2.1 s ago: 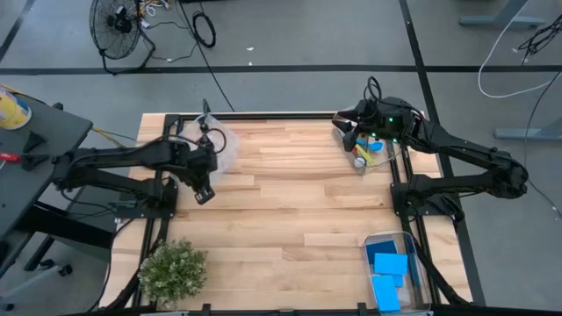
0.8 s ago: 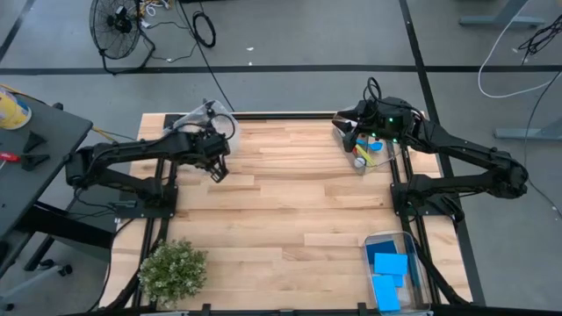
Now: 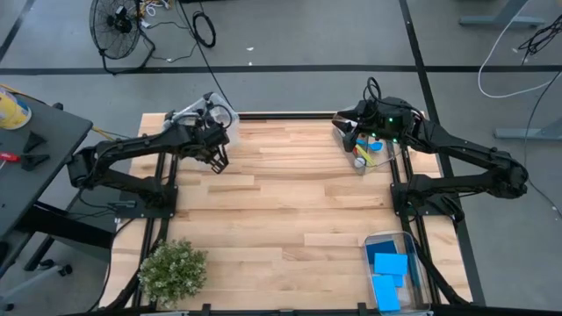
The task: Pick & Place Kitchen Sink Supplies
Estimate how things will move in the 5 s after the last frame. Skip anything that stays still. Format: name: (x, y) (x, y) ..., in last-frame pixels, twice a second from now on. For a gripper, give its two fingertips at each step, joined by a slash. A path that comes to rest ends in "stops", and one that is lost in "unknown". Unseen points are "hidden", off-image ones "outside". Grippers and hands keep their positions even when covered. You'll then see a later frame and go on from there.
robot's left gripper: (210, 153)/(210, 153) (225, 161)/(225, 161) (224, 128)/(225, 129) (202, 118)/(205, 119) (189, 116)/(202, 122) (191, 115)/(203, 122) (190, 107)/(202, 113) (193, 102)/(204, 108) stops
robot's right gripper: (332, 121)/(337, 114) (332, 122)/(336, 115) (330, 124)/(335, 117) (314, 127)/(318, 119) (302, 132)/(304, 122) (308, 123)/(313, 114) (315, 123)/(320, 114) (334, 130)/(335, 126) (330, 129)/(330, 129) (321, 143)/(321, 143) (339, 167)/(339, 167)

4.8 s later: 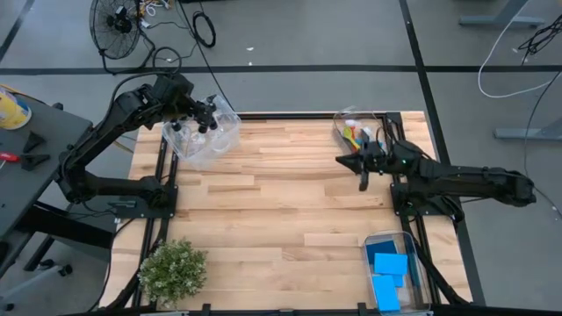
robot's left gripper: (194, 104)/(206, 108) (194, 104)/(206, 108) (194, 104)/(206, 108) (194, 104)/(206, 108) (194, 104)/(206, 108) (194, 103)/(206, 107) (198, 96)/(210, 100) (187, 92)/(200, 97) (179, 103)/(191, 107) (186, 121)/(190, 123) (203, 127)/(204, 127)
robot's right gripper: (334, 157)/(334, 157) (344, 175)/(344, 175) (350, 180)/(350, 180) stops

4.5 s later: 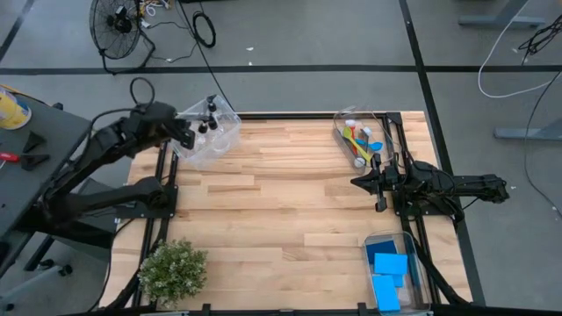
robot's left gripper: (186, 121)/(190, 123) (203, 127)/(204, 127) (198, 123)/(209, 131) (198, 124)/(212, 132) (195, 125)/(209, 131) (198, 126)/(205, 129) (198, 120)/(205, 123) (198, 117)/(205, 120) (194, 121)/(202, 125) (197, 127)/(205, 130) (196, 125)/(212, 132)

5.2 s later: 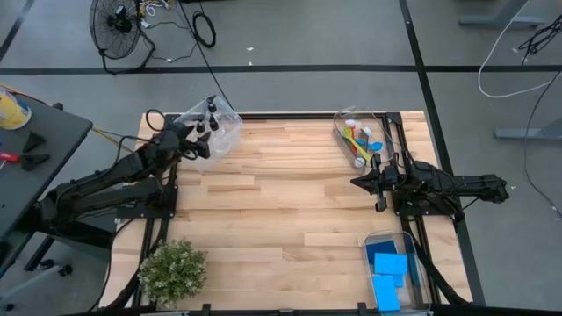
robot's left gripper: (195, 126)/(210, 132) (195, 126)/(205, 129) (193, 125)/(207, 129) (194, 123)/(208, 126) (198, 122)/(205, 124) (196, 121)/(203, 123) (195, 124)/(202, 126) (196, 129)/(203, 131) (198, 129)/(210, 136) (191, 123)/(208, 131) (186, 116)/(200, 123)

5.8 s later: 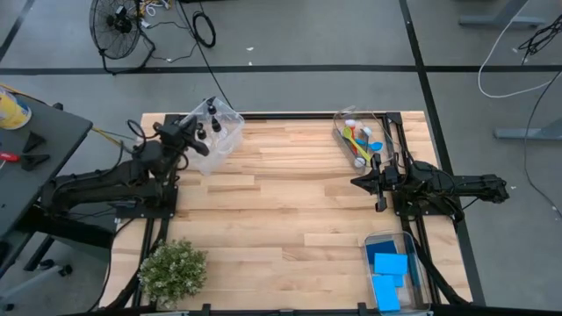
robot's left gripper: (197, 117)/(197, 117) (201, 124)/(201, 124) (201, 129)/(201, 129) (202, 138)/(202, 138) (205, 135)/(206, 135) (210, 152)/(210, 153) (211, 166)/(211, 166) (218, 173)/(218, 173) (219, 178)/(219, 178) stops

